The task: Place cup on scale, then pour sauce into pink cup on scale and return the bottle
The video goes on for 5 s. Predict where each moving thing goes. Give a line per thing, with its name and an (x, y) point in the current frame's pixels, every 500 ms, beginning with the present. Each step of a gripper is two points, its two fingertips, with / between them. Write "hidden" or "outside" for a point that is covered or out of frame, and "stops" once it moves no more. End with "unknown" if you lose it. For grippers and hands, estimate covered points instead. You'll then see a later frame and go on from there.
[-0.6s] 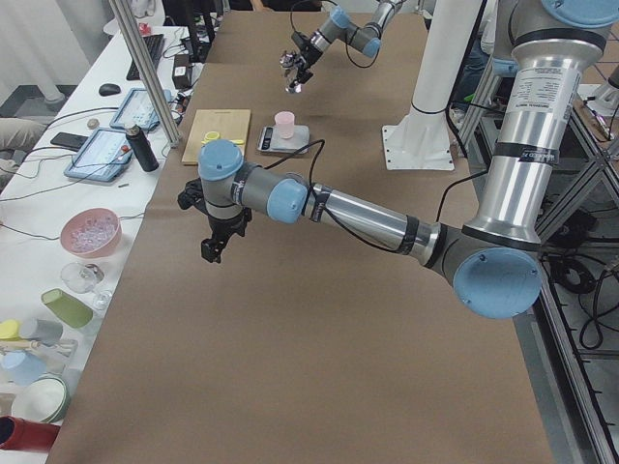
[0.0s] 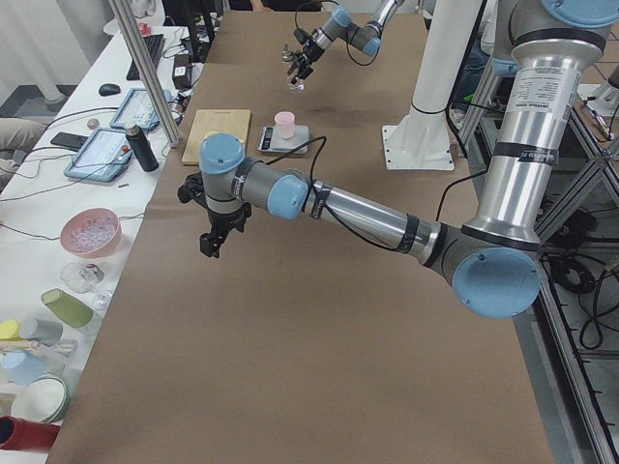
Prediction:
clear glass sauce bottle: (293, 72) (294, 75) (295, 78) (296, 82) stops
robot's right gripper: (290, 83)/(286, 75) (292, 87)/(288, 79) (293, 90)/(289, 83) (293, 92)/(289, 85) (293, 92)/(288, 85) (294, 92)/(288, 84) (296, 91)/(289, 80) (299, 87)/(292, 76) (301, 87)/(294, 77) (303, 89)/(297, 79) (308, 85)/(301, 75)

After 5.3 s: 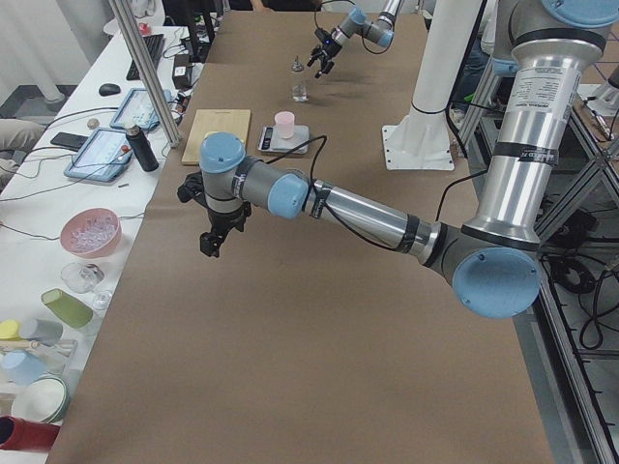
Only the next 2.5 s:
robot's left gripper: (216, 255)/(239, 232) (217, 257)/(240, 233) (220, 262)/(242, 238) (226, 273)/(247, 248) (227, 288)/(247, 261) (230, 306)/(248, 277)
robot's right gripper: (314, 78)/(307, 67) (309, 66)/(304, 55) (297, 60)/(293, 48) (287, 50)/(284, 40) (286, 32)/(285, 23) (290, 19)/(291, 11)

